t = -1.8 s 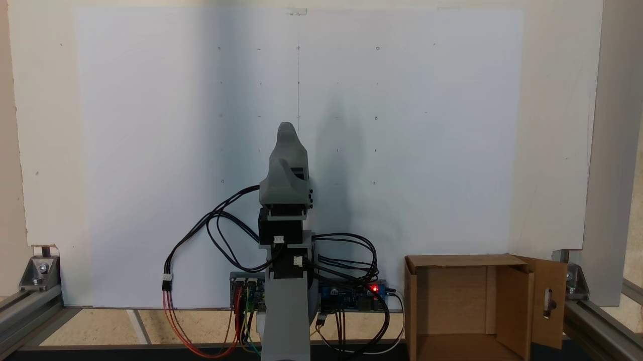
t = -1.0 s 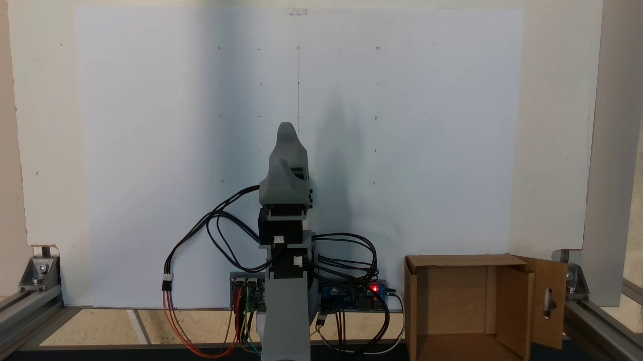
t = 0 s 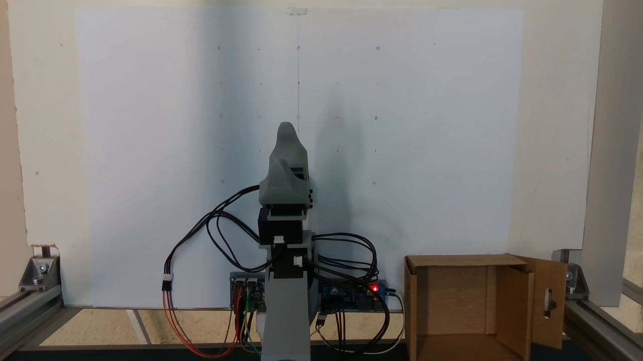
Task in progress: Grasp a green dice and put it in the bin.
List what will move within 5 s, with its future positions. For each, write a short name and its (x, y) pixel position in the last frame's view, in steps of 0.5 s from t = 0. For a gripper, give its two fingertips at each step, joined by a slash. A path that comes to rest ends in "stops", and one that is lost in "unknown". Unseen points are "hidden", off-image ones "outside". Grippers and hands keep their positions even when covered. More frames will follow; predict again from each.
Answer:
grey robot gripper: (286, 124)/(282, 160) (286, 124)/(282, 160) (286, 124)/(282, 160) (286, 124)/(282, 160) (286, 124)/(282, 160) (285, 124)/(280, 160) (276, 124)/(259, 161) (269, 98)/(250, 113) (281, 118)/(272, 91) (296, 185)/(297, 143) (298, 207)/(302, 165)

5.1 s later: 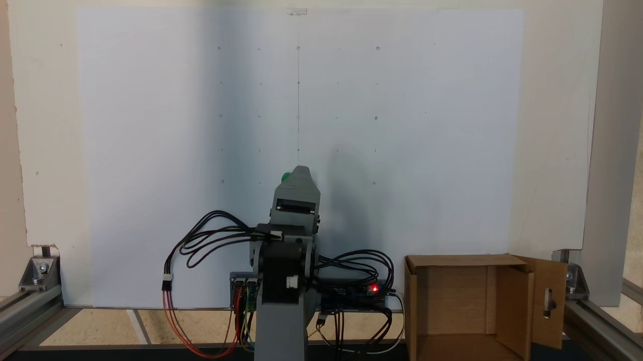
green dice: (295, 188) hidden hidden hidden hidden hidden hidden hidden hidden (430, 200) (449, 252)
grey robot gripper: (298, 209)/(302, 167) (298, 207)/(301, 166) (298, 206)/(300, 165) (296, 204)/(298, 164) (293, 203)/(293, 161) (294, 200)/(295, 161) (295, 199)/(295, 166) (295, 198)/(296, 171) (345, 203)/(354, 180) (401, 209)/(421, 190) (442, 262)/(466, 256)

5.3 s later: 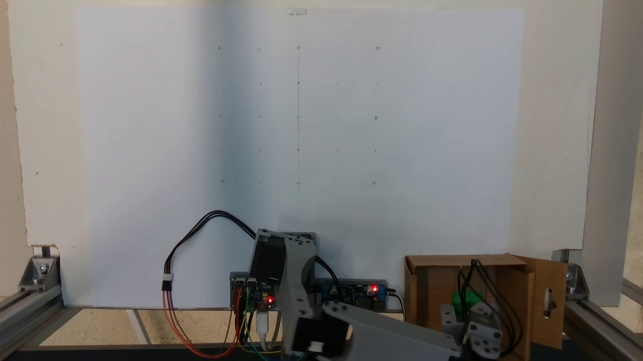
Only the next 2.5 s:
grey robot gripper: (460, 312)/(484, 319) (457, 309)/(512, 306) (546, 188)/(586, 151) (347, 89)/(347, 68) (306, 104)/(297, 92) (306, 107)/(296, 104)

